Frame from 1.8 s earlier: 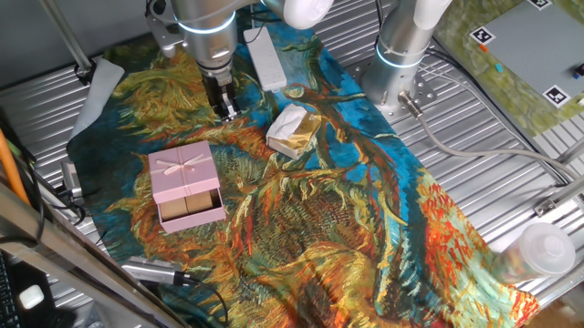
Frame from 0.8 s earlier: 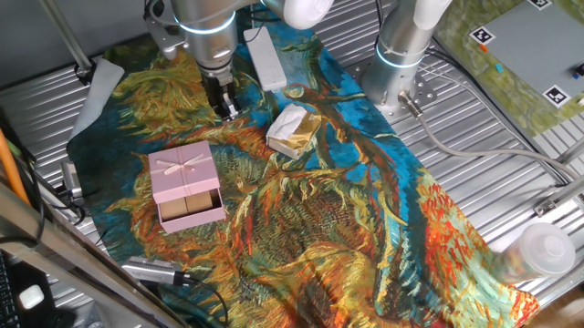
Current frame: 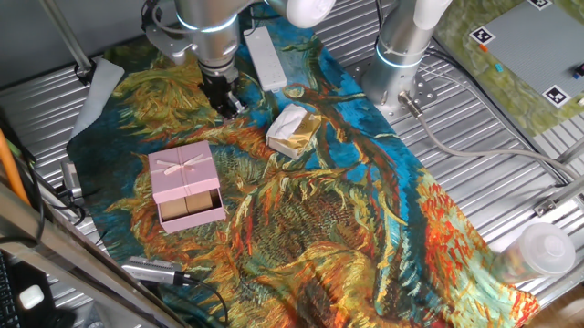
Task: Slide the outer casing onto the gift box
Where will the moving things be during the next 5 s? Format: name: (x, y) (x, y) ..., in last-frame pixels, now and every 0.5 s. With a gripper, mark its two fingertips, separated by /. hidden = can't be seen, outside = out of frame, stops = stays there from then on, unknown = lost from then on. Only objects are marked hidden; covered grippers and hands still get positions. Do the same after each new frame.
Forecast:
gripper: (227, 120)/(227, 120) (215, 128)/(215, 128) (199, 138)/(199, 138) (187, 137)/(187, 137) (184, 135)/(184, 135) (185, 136)/(185, 136) (185, 137)/(185, 137) (185, 136)/(185, 136) (184, 136)/(184, 136) (176, 124)/(176, 124) (161, 122)/(161, 122)

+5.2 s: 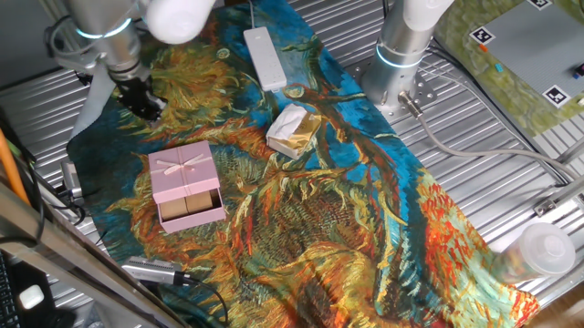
gripper: (154, 126)/(154, 126) (151, 132)/(151, 132) (152, 137)/(152, 137) (154, 140)/(154, 140) (155, 141)/(155, 141) (154, 141)/(154, 141) (154, 141)/(154, 141) (155, 140)/(155, 140) (155, 141)/(155, 141) (159, 142)/(159, 142) (163, 147)/(163, 147)

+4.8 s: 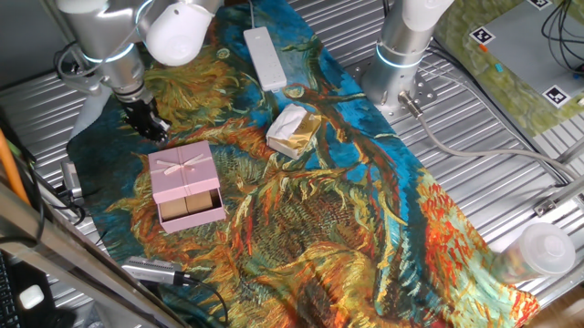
pink outer casing with ribbon bow: (182, 171) (182, 171) (182, 171) (182, 171) (183, 172) (183, 174) (184, 176) (184, 178) (185, 182) (186, 189) (187, 191)
gripper: (160, 146)/(160, 146) (165, 146)/(165, 146) (165, 147)/(165, 147) (166, 148)/(166, 148) (167, 149)/(167, 149) (167, 150)/(167, 150) (169, 153)/(169, 153) (168, 155)/(168, 155) (166, 157)/(166, 157) (165, 161)/(165, 161) (162, 164)/(162, 164)

